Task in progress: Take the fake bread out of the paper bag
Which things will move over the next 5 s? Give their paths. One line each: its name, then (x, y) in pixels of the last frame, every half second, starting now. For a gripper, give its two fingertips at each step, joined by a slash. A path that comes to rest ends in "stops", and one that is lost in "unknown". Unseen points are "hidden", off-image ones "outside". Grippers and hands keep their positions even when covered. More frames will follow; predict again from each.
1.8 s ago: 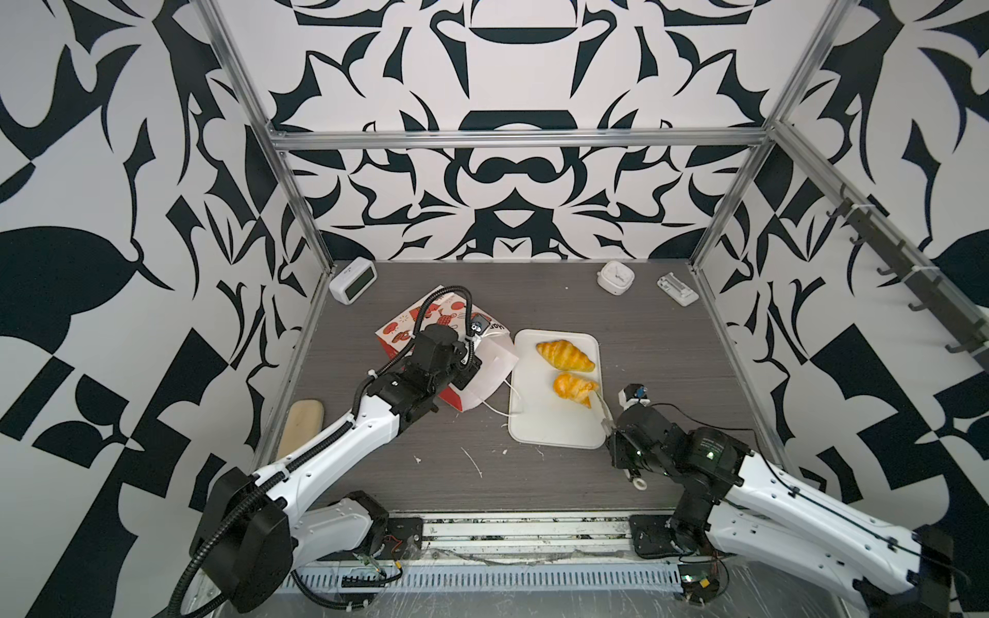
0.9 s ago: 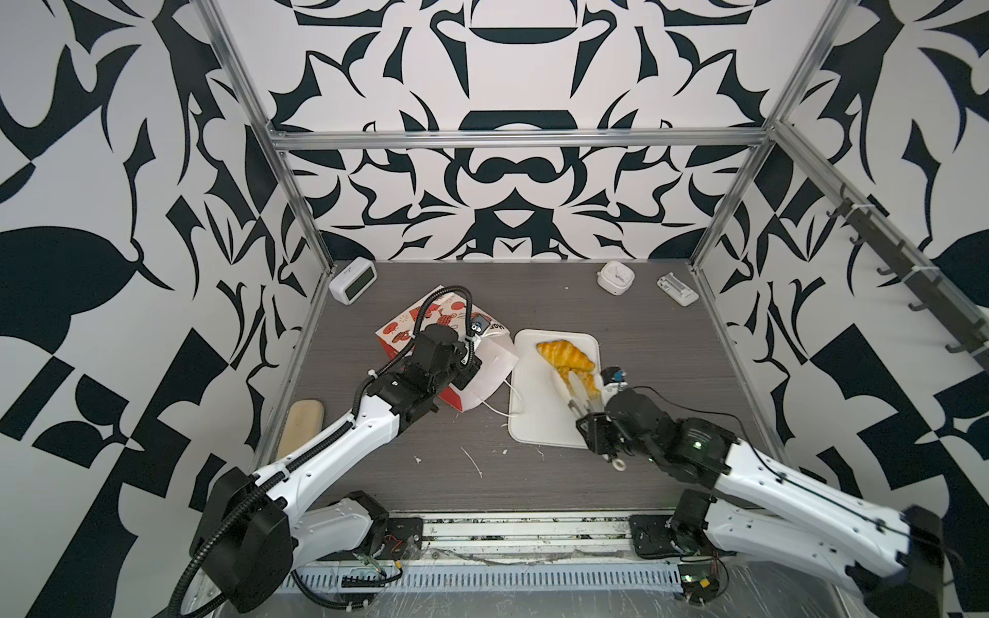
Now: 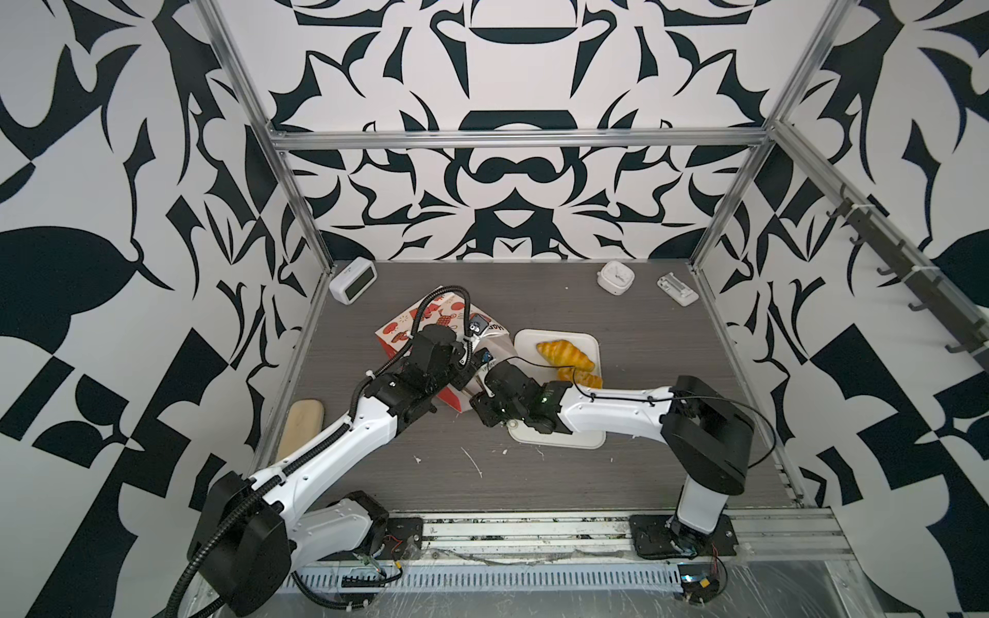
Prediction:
white-tipped metal tongs: (471, 380) (456, 368) (453, 368) (445, 366) (439, 363) (442, 363) (466, 371) (498, 380) (539, 396) (585, 417) (606, 432)
smooth golden bagel: hidden hidden hidden hidden hidden hidden hidden (484, 345) (509, 355) (548, 379) (572, 403)
robot's right gripper: (471, 402)/(487, 392) (467, 389)/(484, 377) (463, 387)/(479, 376) (462, 384)/(476, 372) (461, 379)/(472, 371) (465, 379)/(474, 372) (481, 382)/(489, 375) (502, 393)/(510, 385) (545, 409)/(554, 401) (589, 435)/(598, 427) (604, 451)/(614, 444)

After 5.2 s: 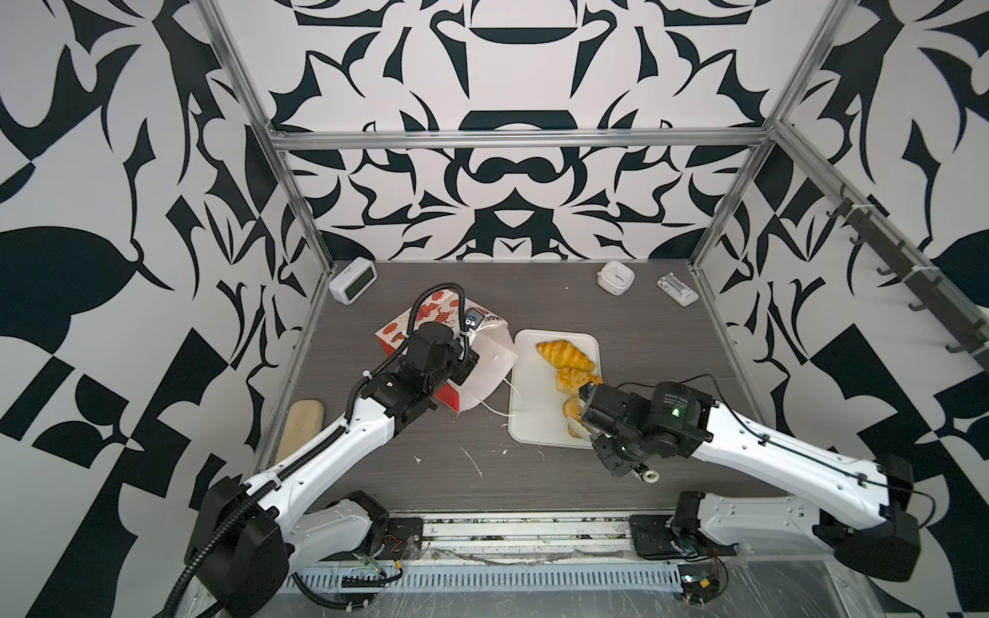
white-tipped metal tongs: (609, 437) (603, 441) (598, 441) (579, 444) (581, 439) (542, 413) (488, 381) (468, 369) (457, 369) (445, 366) (441, 366)
robot's right gripper: (606, 457)/(616, 450) (598, 465)/(616, 453) (591, 456)/(611, 444) (569, 462)/(585, 453) (582, 458)/(598, 451) (541, 427)/(554, 419) (480, 390)/(494, 385) (463, 381)/(479, 379) (451, 388)/(465, 387) (436, 384)/(449, 383) (434, 384)/(443, 384)

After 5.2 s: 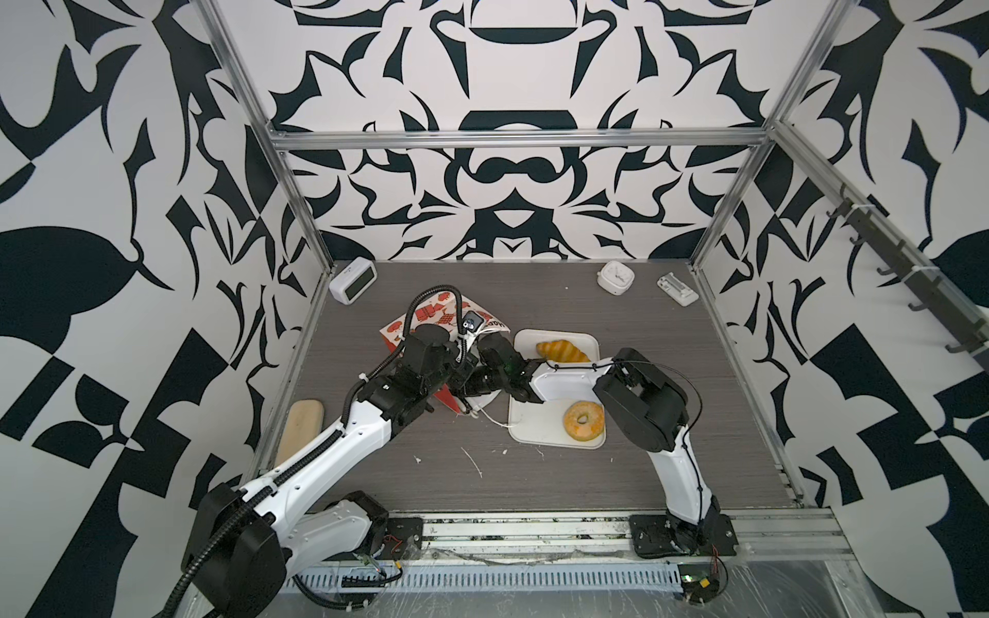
white-tipped metal tongs: (442, 366) (471, 380) (501, 388) (542, 401) (564, 409) (558, 395) (556, 387) (556, 380) (561, 374) (567, 357) (539, 365)
ridged round yellow bread: hidden hidden (481, 358) (518, 370) (542, 383) (534, 373) (531, 367) (535, 362) (527, 352) (524, 360) (524, 363)
robot's right gripper: (438, 386)/(446, 386) (468, 394)/(475, 393) (497, 395)/(504, 395) (542, 407)/(549, 406) (559, 424)/(567, 423) (549, 403)/(557, 403) (547, 395)/(556, 394) (552, 388)/(568, 386) (559, 384)/(577, 381) (559, 366)/(575, 363) (533, 375)/(546, 372)

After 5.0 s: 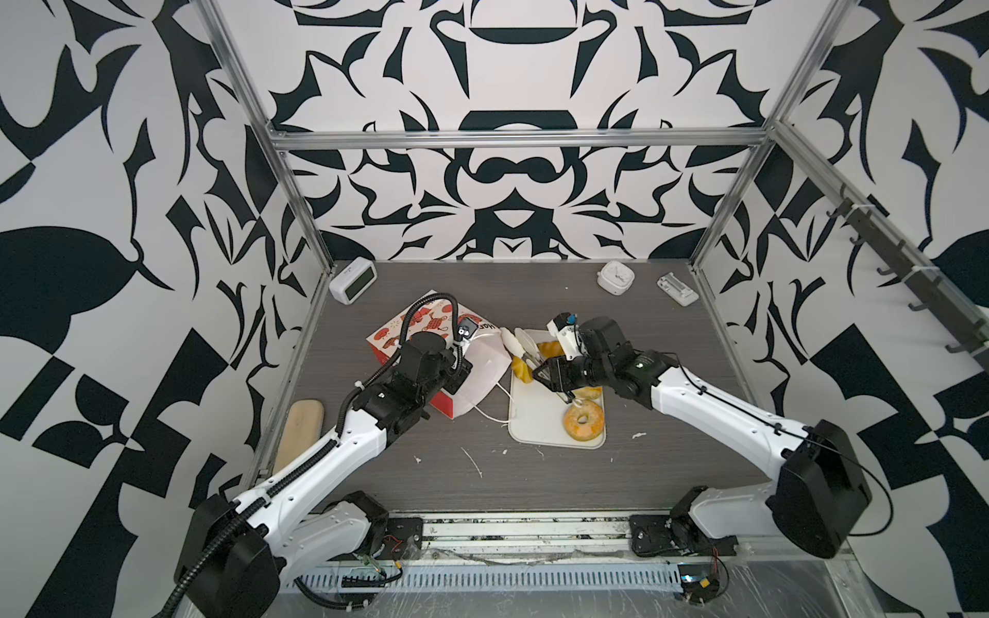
white-tipped metal tongs: (539, 365) (546, 377) (558, 387) (565, 389) (569, 390) (570, 393) (572, 397) (575, 396) (571, 389) (555, 384) (559, 390)
robot's right gripper: (533, 375)/(546, 372) (539, 385)/(552, 382) (551, 400)/(565, 397) (554, 397)/(570, 392) (563, 404)/(580, 398) (565, 410)/(583, 404) (568, 414)/(583, 408) (571, 410)/(582, 405) (567, 399)/(577, 395) (549, 401)/(558, 397) (553, 405)/(563, 402)

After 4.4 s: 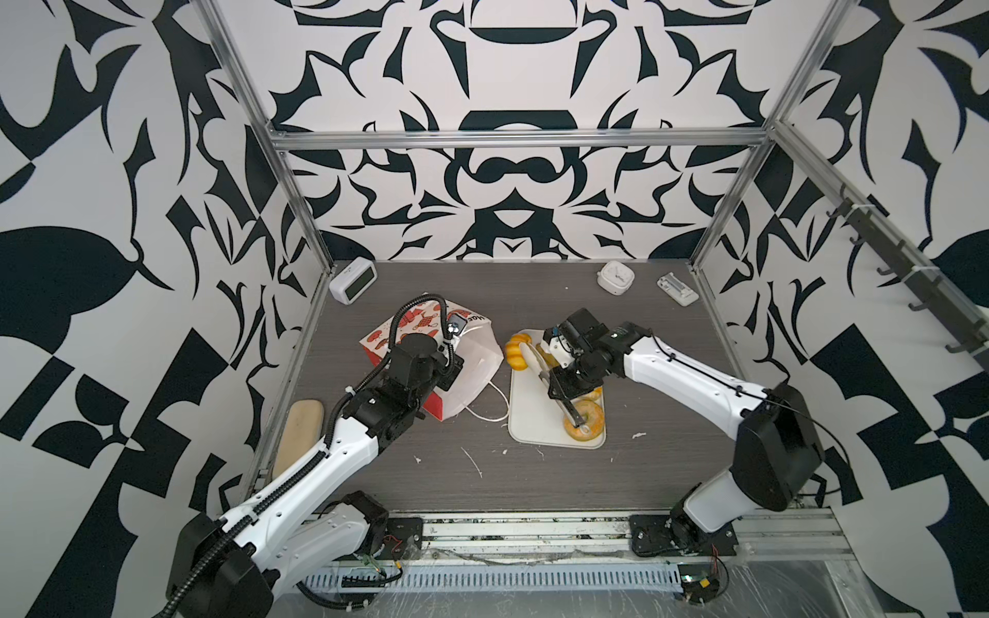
white-tipped metal tongs: (555, 383) (558, 389) (561, 394) (562, 386) (530, 378) (513, 374) (496, 370) (478, 367) (460, 363) (450, 360) (444, 355)
ridged round yellow bread: (519, 351) (524, 358) (529, 365) (530, 368) (530, 368) (530, 368) hidden hidden hidden (530, 368) (530, 368)
robot's right gripper: (549, 396)/(559, 392) (552, 404)/(561, 400) (558, 407)/(571, 402) (558, 395)/(576, 389) (542, 390)/(558, 381) (511, 388)/(526, 378) (540, 379)/(556, 371) (496, 391)/(509, 384) (454, 375)/(469, 371) (449, 378)/(465, 376) (442, 367)/(458, 367)

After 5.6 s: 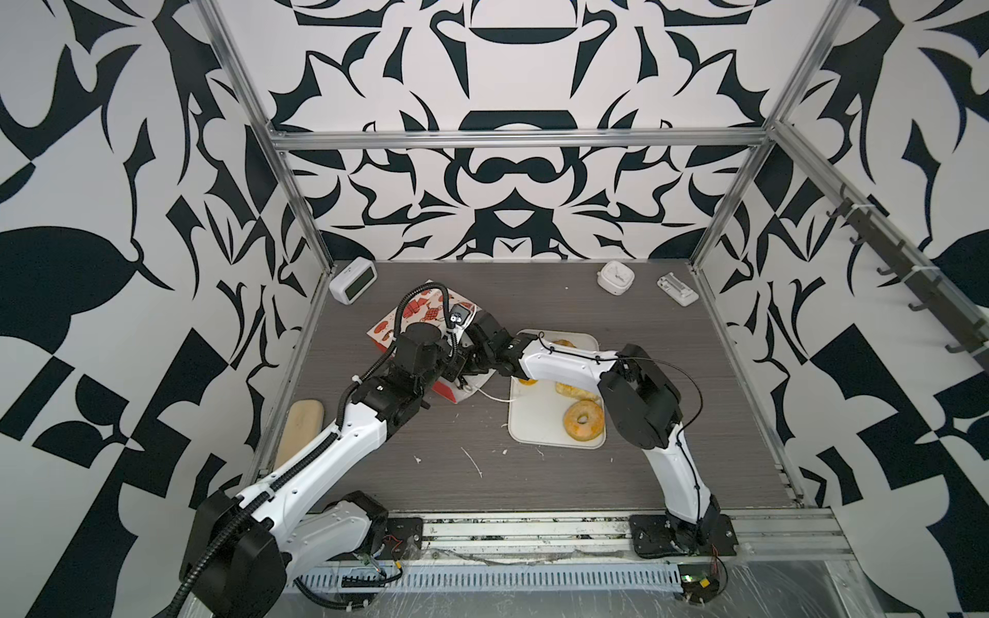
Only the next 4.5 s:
white-tipped metal tongs: (437, 349) (447, 357) (469, 363) (485, 363) (476, 363) (468, 363) (462, 360) (458, 358) stops
robot's right gripper: (440, 363)/(448, 363) (449, 370)/(456, 370) (470, 375)/(477, 375) (483, 373)/(490, 372) (475, 388)/(489, 386) (467, 375)/(481, 376) (461, 372)/(473, 376) (459, 369)/(470, 374) (456, 367)/(465, 372) (457, 367)/(462, 369)

